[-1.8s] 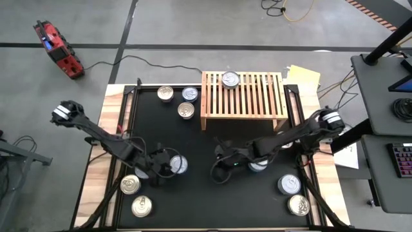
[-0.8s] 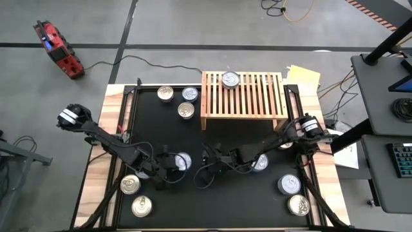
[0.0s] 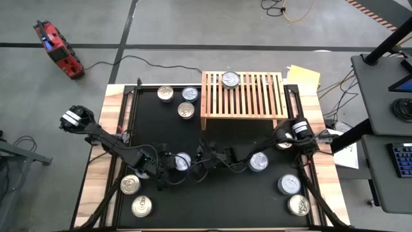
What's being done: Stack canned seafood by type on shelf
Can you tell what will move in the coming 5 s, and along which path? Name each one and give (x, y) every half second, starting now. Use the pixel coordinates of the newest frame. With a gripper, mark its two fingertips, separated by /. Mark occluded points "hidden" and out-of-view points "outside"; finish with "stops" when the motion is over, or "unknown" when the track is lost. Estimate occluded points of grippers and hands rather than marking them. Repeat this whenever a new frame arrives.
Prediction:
blue-labelled tuna can: (182, 162) (182, 162) (181, 161) (180, 161) (180, 161) (178, 162) (175, 163) stops
right gripper: (192, 160)/(192, 162) (190, 161)/(191, 163) (188, 161)/(189, 164) (187, 162)/(188, 165) (186, 163)/(187, 165) (183, 163)/(184, 165) (181, 162)/(181, 165) (179, 161)/(180, 165) (179, 160)/(180, 167) (178, 159)/(179, 168) (176, 157)/(177, 168)

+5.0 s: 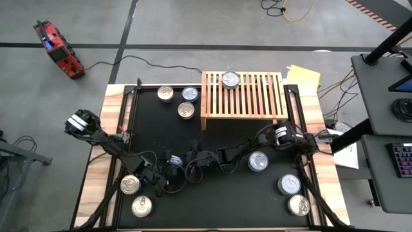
blue-labelled tuna can: (175, 162) (179, 159) (186, 155) (199, 150) (203, 146) (204, 146) (202, 150) (201, 153) (200, 150) (195, 145) (192, 150)
left gripper: (176, 157)/(176, 169) (175, 158)/(178, 172) (174, 163)/(180, 176) (176, 172)/(179, 178) (180, 157)/(180, 159) (182, 146)/(182, 155) (190, 145)/(191, 159) (197, 145)/(198, 161) (198, 146)/(199, 155) (195, 141)/(195, 148) (191, 145)/(190, 150)
right gripper: (176, 157)/(177, 168) (179, 154)/(180, 165) (186, 151)/(186, 161) (200, 147)/(202, 155) (205, 143)/(207, 151) (206, 143)/(207, 151) (204, 146)/(205, 155) (203, 147)/(204, 157) (205, 145)/(207, 158) (212, 144)/(215, 159) (213, 153)/(219, 168)

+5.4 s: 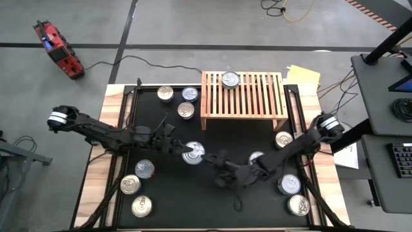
blue-labelled tuna can: (193, 153) (204, 143) (215, 134) (227, 125) (243, 106) (245, 105) stops
left gripper: (193, 148)/(191, 152) (193, 144)/(191, 152) (194, 140)/(190, 152) (194, 137)/(189, 151) stops
right gripper: (201, 156)/(208, 167) (210, 145)/(215, 154) (220, 134)/(221, 142) (229, 123)/(228, 129) (247, 104)/(242, 111) (248, 104)/(244, 111) (250, 103)/(246, 111) (250, 103)/(246, 112) (249, 103)/(245, 112) (250, 101)/(246, 113) (251, 98)/(248, 113)

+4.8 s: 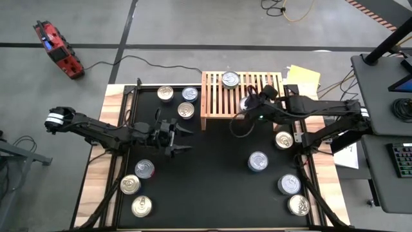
blue-labelled tuna can: (248, 106) (248, 106) (248, 106) (248, 106) (251, 105) (255, 104) stops
left gripper: (194, 133)/(192, 148) (195, 135)/(194, 149) (196, 133)/(195, 148) (196, 133)/(195, 148) (196, 134)/(195, 148) (196, 134)/(195, 148) (196, 135)/(196, 149) (196, 137)/(195, 151) (191, 141)/(192, 154) (180, 147)/(179, 161) (176, 147)/(174, 161)
right gripper: (250, 99)/(248, 113) (252, 98)/(249, 113) (249, 97)/(248, 111) (244, 99)/(244, 110) (245, 100)/(245, 108) (248, 101)/(248, 108) (249, 101)/(249, 109) (244, 104)/(244, 110) (243, 114)/(243, 118) (241, 135)/(241, 138) (239, 159)/(239, 162)

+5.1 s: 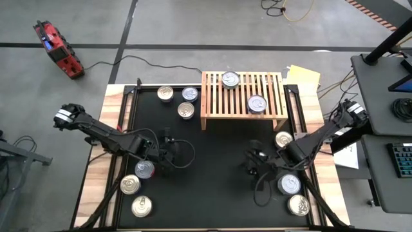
gold-lidded can: (186, 111) (186, 111) (186, 111) (186, 112) (183, 120) (185, 134) (189, 148) (191, 153) stops
left gripper: (176, 146)/(174, 160) (177, 128)/(177, 143) (180, 113)/(180, 126) (184, 108)/(185, 122) (181, 114)/(182, 128) (182, 128)/(182, 142) (187, 142)/(184, 157) (190, 147)/(186, 162) (189, 149)/(186, 157) (185, 150)/(184, 154) (182, 150)/(181, 153)
right gripper: (239, 165)/(239, 168) (235, 167)/(235, 169) (234, 167)/(234, 169) (234, 167)/(234, 169) (234, 167)/(234, 169) (234, 167)/(234, 169) (233, 166)/(233, 168) (229, 160)/(229, 161) (220, 155)/(220, 158) (210, 153)/(210, 155) (202, 150)/(202, 152)

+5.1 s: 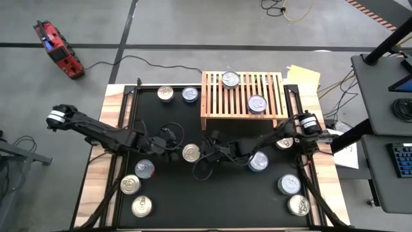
left gripper: (182, 150)/(180, 153) (186, 151)/(185, 154) (189, 153)/(187, 155) stops
right gripper: (200, 149)/(200, 151) (196, 151)/(196, 153) (198, 151)/(198, 153) (197, 152)/(197, 154) (196, 153)/(196, 155) (194, 155)/(194, 157) (194, 155)/(195, 157) stops

